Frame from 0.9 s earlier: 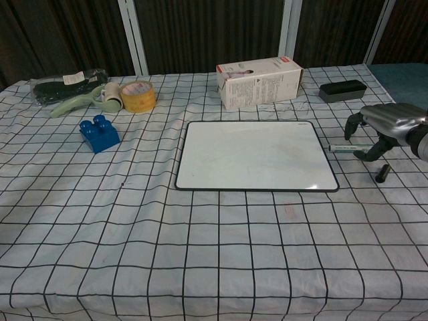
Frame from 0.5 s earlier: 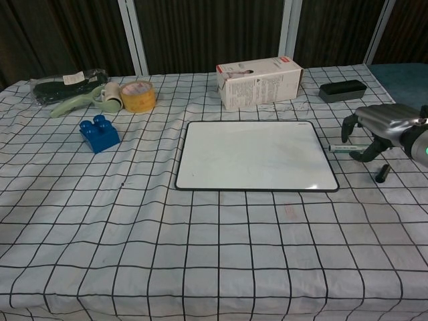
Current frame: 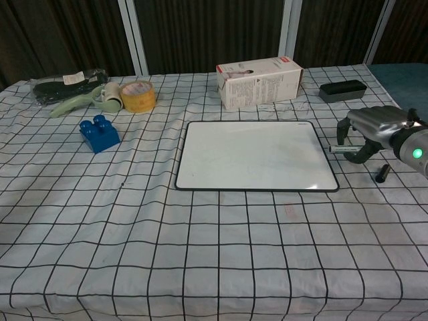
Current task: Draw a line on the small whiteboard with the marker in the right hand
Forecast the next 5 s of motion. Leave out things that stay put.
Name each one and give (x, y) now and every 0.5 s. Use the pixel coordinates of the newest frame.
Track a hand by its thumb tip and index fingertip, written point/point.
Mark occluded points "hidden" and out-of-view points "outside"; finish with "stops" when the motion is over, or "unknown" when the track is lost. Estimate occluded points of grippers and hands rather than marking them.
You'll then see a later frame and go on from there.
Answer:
green and white marker: (359, 149) (361, 149) (363, 148) (362, 146) (340, 129) (289, 111) (252, 113) (249, 121) (265, 132) (289, 144) (284, 116)
right robot hand: (345, 155)/(340, 144) (346, 156)/(342, 145) (349, 155)/(345, 144) (348, 152)/(345, 141) (329, 128)/(330, 116) (282, 103)/(288, 94) (246, 104)/(252, 97) (242, 111)/(248, 104) (255, 123)/(261, 116) (279, 134)/(284, 125) (274, 106)/(279, 98)

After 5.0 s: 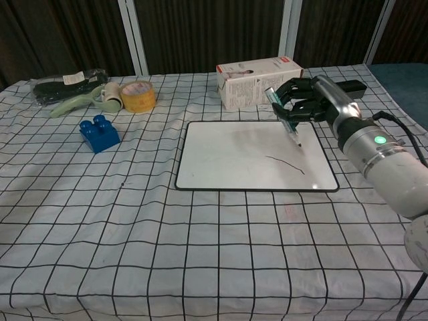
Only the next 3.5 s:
green and white marker: (284, 116) (273, 132) (277, 134) (286, 130) (311, 111) (362, 117) (389, 149) (378, 148)
right robot hand: (274, 106)/(279, 98) (262, 124)/(267, 117) (266, 126)/(271, 118) (276, 121)/(280, 113) (299, 106)/(301, 97) (348, 124)/(343, 112) (376, 157)/(370, 146) (373, 154)/(346, 115)

